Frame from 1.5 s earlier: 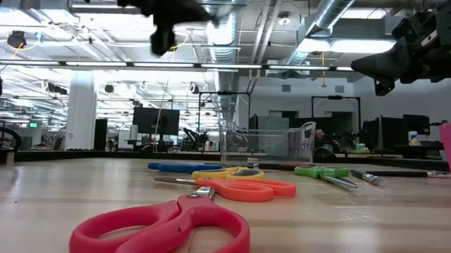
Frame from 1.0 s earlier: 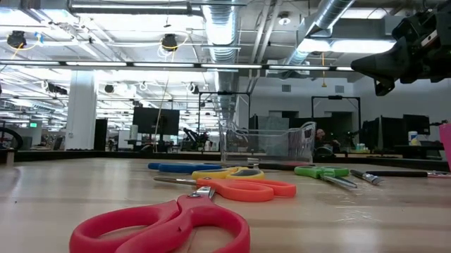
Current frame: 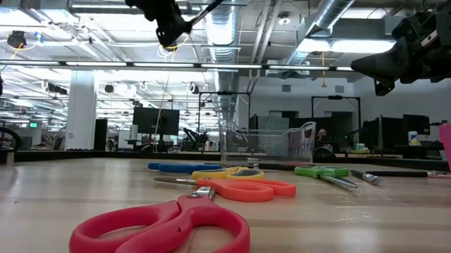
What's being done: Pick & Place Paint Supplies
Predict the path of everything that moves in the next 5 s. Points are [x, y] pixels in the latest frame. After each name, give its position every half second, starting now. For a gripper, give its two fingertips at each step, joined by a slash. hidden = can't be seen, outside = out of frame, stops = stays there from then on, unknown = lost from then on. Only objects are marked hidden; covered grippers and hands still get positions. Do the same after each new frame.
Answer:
black-handled paintbrush: [207, 11] [207, 11] [208, 11] [241, 24] [269, 72] [276, 106] [274, 121] [271, 132] [266, 151] [265, 156] [265, 156]
robot's left gripper: [185, 25]/[186, 26] [184, 24]/[184, 24] [183, 24]/[183, 24] [222, 38]/[222, 38] [246, 75]/[246, 75] [253, 114]/[253, 114] [251, 127]/[251, 128] [251, 127]/[252, 128] [251, 127]/[252, 128] [252, 117]/[254, 118] [251, 0]/outside

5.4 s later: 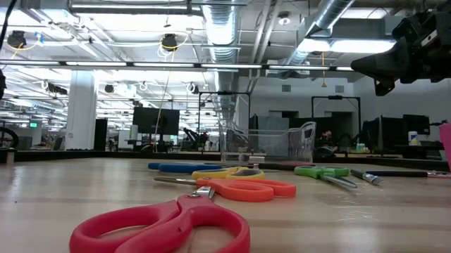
thin dark paintbrush: [208, 164] [208, 164] [208, 164] [208, 164] [208, 164] [208, 164] [208, 164] [201, 156] [223, 92] [244, 8] hidden
robot's left gripper: outside [194, 103]/[196, 102] [188, 128]/[188, 127] [187, 146]/[186, 146] [188, 152]/[182, 153] [182, 166]/[177, 167] [176, 168]/[176, 168] [174, 152]/[174, 152] [195, 97]/[195, 97] [222, 19]/[222, 19] outside

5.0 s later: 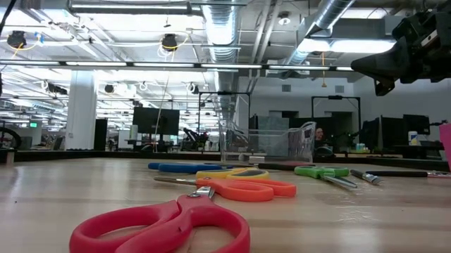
thin dark paintbrush: hidden hidden hidden hidden hidden [262, 111] [261, 122] [260, 135] [258, 149] [258, 154] [258, 155]
robot's left gripper: outside outside outside [238, 20]/[238, 20] [235, 83]/[235, 83] [243, 107]/[243, 107] [241, 123]/[241, 123] [237, 128]/[237, 128] [237, 127]/[238, 127] [242, 109]/[245, 108] outside

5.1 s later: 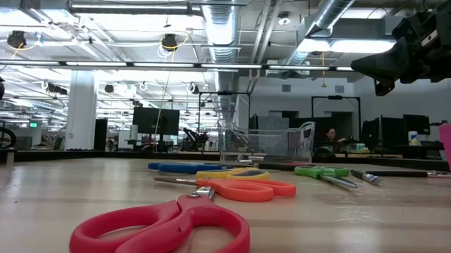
robot's left gripper: outside outside [131, 26]/[131, 26] [129, 37]/[129, 37] outside [116, 22]/[116, 22] [118, 61]/[118, 61] [118, 57]/[118, 57] stops
robot's right gripper: [351, 66]/[351, 66] [351, 66]/[351, 66] [351, 65]/[351, 65] [351, 64]/[351, 65] [351, 64]/[351, 64] [351, 67]/[351, 67] [353, 65]/[350, 69] [350, 64]/[346, 72] [339, 53]/[341, 60] [298, 76]/[302, 80] [336, 146]/[336, 147]

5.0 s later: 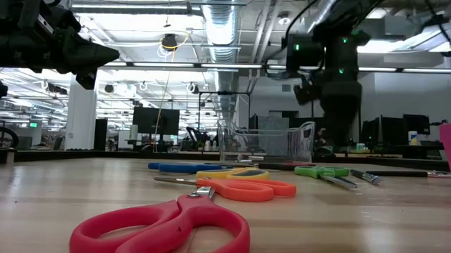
black-handled paintbrush: [410, 174] [410, 174] [410, 174] [410, 174] [410, 174] [410, 174] [409, 174] [402, 175] [389, 177] stops
robot's right gripper: [336, 146]/[336, 147] [385, 156]/[378, 156] [429, 176]/[418, 173] [411, 177]/[402, 174] [360, 171]/[356, 169] [368, 151]/[362, 154] [382, 169]/[380, 169] [361, 175]/[361, 175] [337, 156]/[336, 156] [381, 154]/[365, 153] [395, 174]/[374, 171]

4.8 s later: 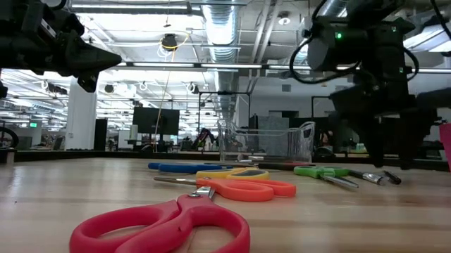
black-handled paintbrush: [391, 177] [390, 177] [372, 174] [352, 163] [333, 96] [284, 32] [264, 39] [266, 53] [266, 42] [257, 88] [260, 116]
flat paintbrush with silver ferrule: [363, 176] [366, 176] [349, 175] stops
robot's right gripper: [396, 170]/[374, 167] [396, 181]/[380, 177] [386, 180]/[384, 179] [372, 167]/[372, 166] [356, 118]/[356, 118] [305, 67]/[305, 67] [280, 65]/[280, 65] [282, 76]/[282, 76] [280, 63]/[280, 63] [272, 105]/[272, 105] [278, 135]/[278, 135]

